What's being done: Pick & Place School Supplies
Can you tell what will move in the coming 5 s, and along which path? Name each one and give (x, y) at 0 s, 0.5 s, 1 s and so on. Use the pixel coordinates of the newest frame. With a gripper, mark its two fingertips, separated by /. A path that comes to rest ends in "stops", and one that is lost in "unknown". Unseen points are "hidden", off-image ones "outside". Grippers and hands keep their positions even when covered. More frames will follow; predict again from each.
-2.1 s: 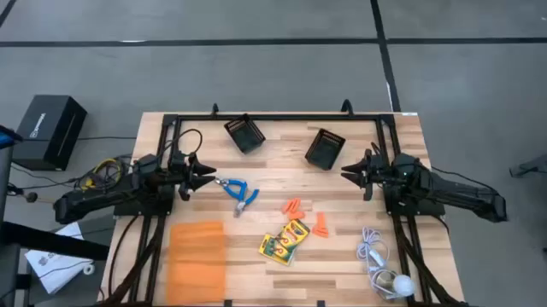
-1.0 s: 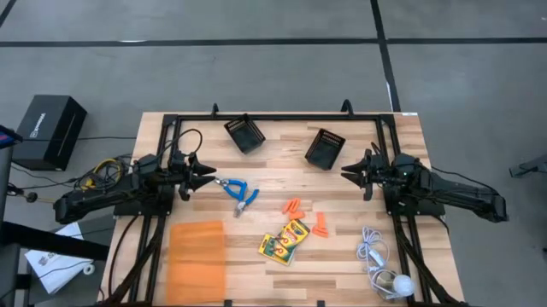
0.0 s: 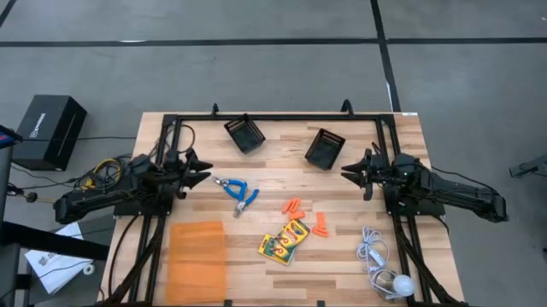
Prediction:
robot's left gripper: (214, 165)/(212, 172) (188, 147)/(184, 155) (183, 146)/(177, 153) (184, 136)/(179, 141) (242, 160)/(242, 163) (275, 187)/(273, 192) (277, 202)/(277, 204) (273, 213)/(274, 214) (277, 218)/(278, 220) (285, 221)/(287, 223) (289, 222)/(291, 223)
robot's right gripper: (341, 173)/(341, 169) (366, 145)/(365, 141) (373, 141)/(370, 138) (378, 134)/(375, 131) (363, 124)/(361, 122) stops

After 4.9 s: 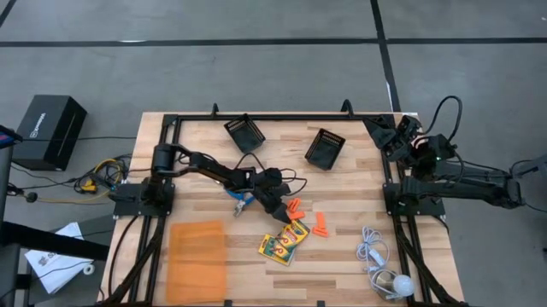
robot's left gripper: (289, 221)/(291, 223) (286, 222)/(288, 224) (284, 224)/(287, 227) (288, 215)/(291, 218) (292, 157)/(293, 158) (278, 144)/(276, 147) (273, 160)/(269, 162) (266, 169)/(261, 170) stops
robot's right gripper: (363, 121)/(361, 118) (363, 121)/(361, 118) (364, 121)/(362, 118) (361, 121)/(359, 118) (339, 190)/(340, 189) (304, 282)/(307, 284) (261, 266)/(265, 266) (270, 257)/(275, 256) (294, 195)/(299, 192) (313, 127)/(320, 124) (323, 104)/(328, 102)

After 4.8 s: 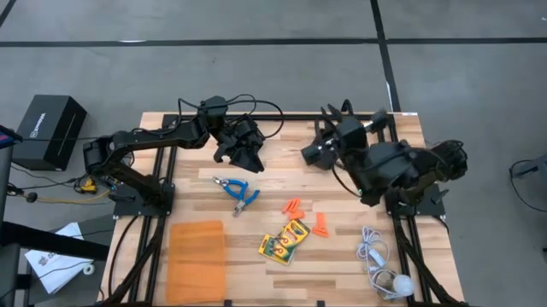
robot's right gripper: (324, 106)/(328, 104) (296, 136)/(298, 131) (273, 209)/(273, 205) (299, 243)/(301, 241) (304, 276)/(307, 276) (287, 250)/(290, 250) (281, 231)/(284, 231) (301, 240)/(305, 240) (294, 242)/(305, 243) (291, 231)/(301, 233) (297, 210)/(308, 210)

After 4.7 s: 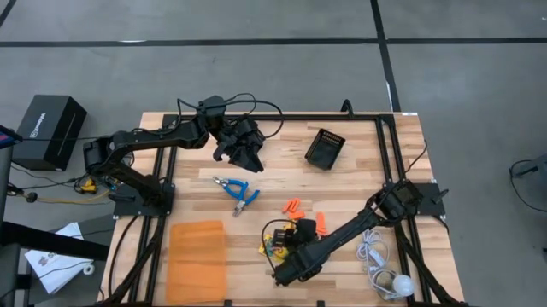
robot's left gripper: (262, 170)/(257, 171) (262, 170)/(257, 171) (258, 172)/(256, 176) (254, 199)/(250, 207) (261, 228)/(260, 235) (265, 225)/(266, 229) (263, 231)/(265, 235) (265, 235)/(267, 239) (267, 237)/(269, 241) (266, 224)/(268, 228) (262, 234)/(263, 239)
robot's right gripper: (291, 227)/(301, 229) (297, 199)/(308, 197) (319, 154)/(331, 151) (349, 131)/(360, 125) (359, 125)/(370, 119) (360, 126)/(369, 120) (359, 126)/(369, 120) (356, 125)/(366, 118) (359, 121)/(368, 114) stops

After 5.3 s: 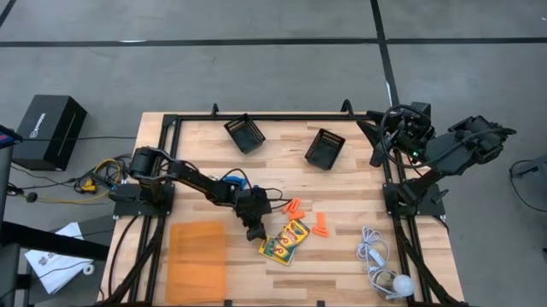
yellow crayon box with green and white panel: (278, 249) (279, 252) (279, 252) (284, 256) (286, 258) stops
robot's left gripper: (262, 237)/(263, 241) (263, 240)/(264, 245) (262, 241)/(264, 246) (264, 243)/(264, 244) (277, 245)/(277, 245) (287, 230)/(286, 234) (279, 226)/(276, 233) (268, 238)/(265, 244) (272, 242)/(269, 248) (276, 244)/(273, 249) (269, 258)/(267, 263)
robot's right gripper: (359, 120)/(367, 113) (358, 118)/(366, 110) (357, 120)/(366, 111) (357, 118)/(366, 110) (357, 117)/(366, 108) (358, 116)/(367, 107) (357, 111)/(367, 102) stops

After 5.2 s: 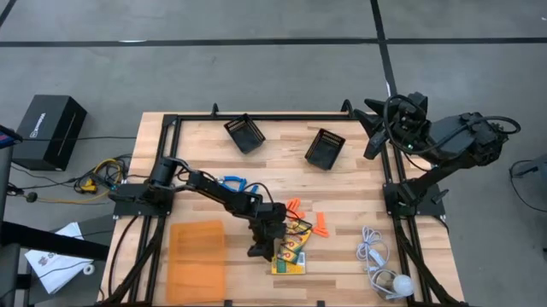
yellow crayon box with green and white panel: (289, 263) (289, 263) (289, 263) (289, 263) (289, 263) (290, 262) (291, 260) (285, 252) (259, 235) (226, 251) (198, 255)
robot's left gripper: (270, 257)/(268, 262) (277, 234)/(273, 240) (277, 247)/(273, 253) (267, 255)/(263, 260) (275, 261)/(271, 265) (281, 254)/(277, 258) (282, 256)/(282, 256) (278, 254)/(278, 254) (246, 222)/(246, 222) (212, 238)/(212, 238) (184, 250)/(184, 250)
robot's right gripper: (355, 110)/(365, 101) (355, 110)/(365, 101) (351, 110)/(361, 101) (350, 105)/(359, 95) (343, 116)/(352, 105) (343, 117)/(353, 106) (339, 118)/(347, 108) (352, 99)/(360, 89) (360, 89)/(369, 79) (365, 84)/(372, 76) (340, 104)/(348, 95)

